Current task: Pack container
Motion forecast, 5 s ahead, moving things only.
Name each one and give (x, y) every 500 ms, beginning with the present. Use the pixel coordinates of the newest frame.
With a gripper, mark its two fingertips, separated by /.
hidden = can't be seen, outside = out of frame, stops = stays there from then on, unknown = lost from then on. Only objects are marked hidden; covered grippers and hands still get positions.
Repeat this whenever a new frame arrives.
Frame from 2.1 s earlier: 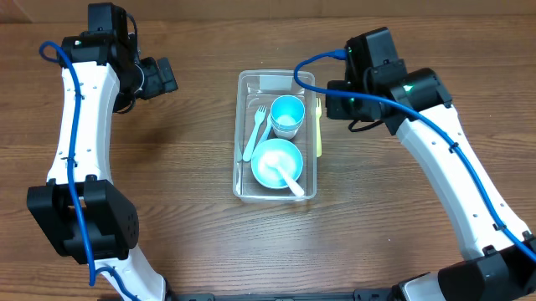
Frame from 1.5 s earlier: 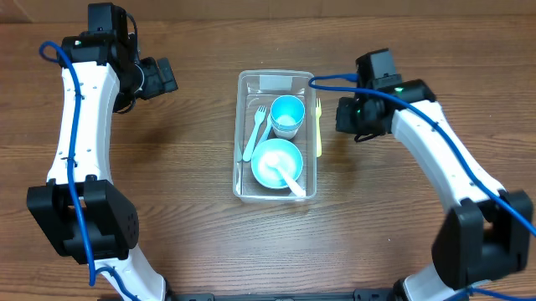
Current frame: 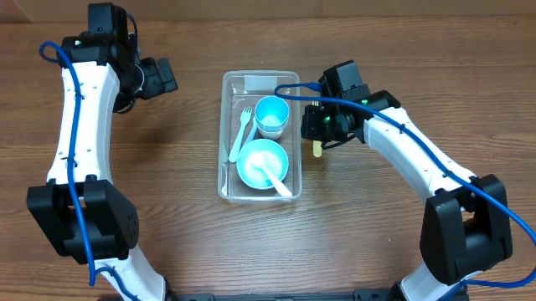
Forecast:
yellow plastic fork: (317, 127) (317, 127) (317, 127) (317, 127) (317, 127) (321, 128) (342, 135) stops
robot's right gripper: (302, 131)/(302, 131) (293, 127)/(293, 127) (319, 115)/(319, 115) (316, 120)/(316, 120) (311, 127)/(311, 127) (313, 127)/(313, 127) (334, 127)/(334, 127) (344, 116)/(361, 129) (333, 124)/(352, 144) (311, 104)/(329, 126) (313, 122)/(331, 143)

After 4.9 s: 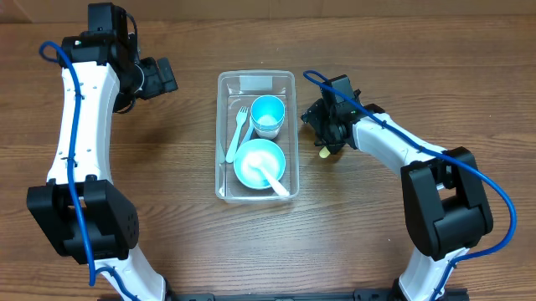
yellow plastic fork: (342, 135) (350, 142) (352, 142) (353, 142) (353, 142) (354, 142) (353, 143) (348, 143) (319, 148) (284, 149) (262, 144)
robot's right gripper: (309, 119)/(327, 139) (321, 132)/(342, 151) (339, 137)/(367, 147) (340, 133)/(363, 139) (348, 134)/(360, 137) (352, 137)/(359, 138) (356, 141)/(359, 142) (354, 132)/(357, 133) (322, 141)/(325, 141) (281, 144)/(284, 145) (249, 134)/(252, 134)

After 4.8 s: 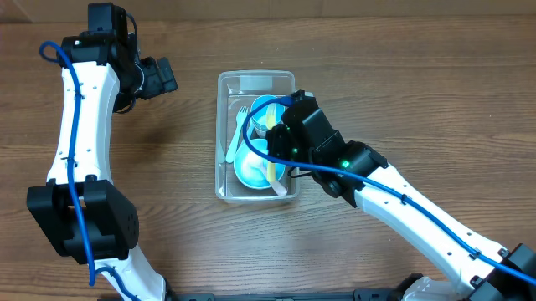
yellow plastic fork: (271, 143) (248, 147) (229, 157) stops
robot's right gripper: (268, 135)/(271, 136) (235, 136)/(238, 136) (219, 140)/(238, 139) (251, 143)/(284, 142) (382, 104)/(428, 127) (381, 95)/(426, 118) (476, 133)/(516, 147) (392, 165)/(442, 160) (379, 169)/(425, 165) stops

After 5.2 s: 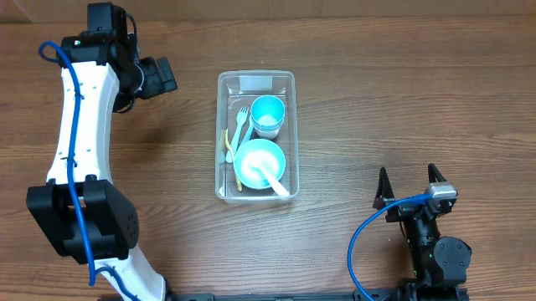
robot's left gripper: (133, 101)/(172, 85) (100, 80)/(149, 62) (38, 168)/(109, 152) (58, 293)/(127, 284) (92, 240)/(148, 233) (120, 174)/(166, 169) (124, 176)/(170, 172) (125, 179)/(172, 176) stops

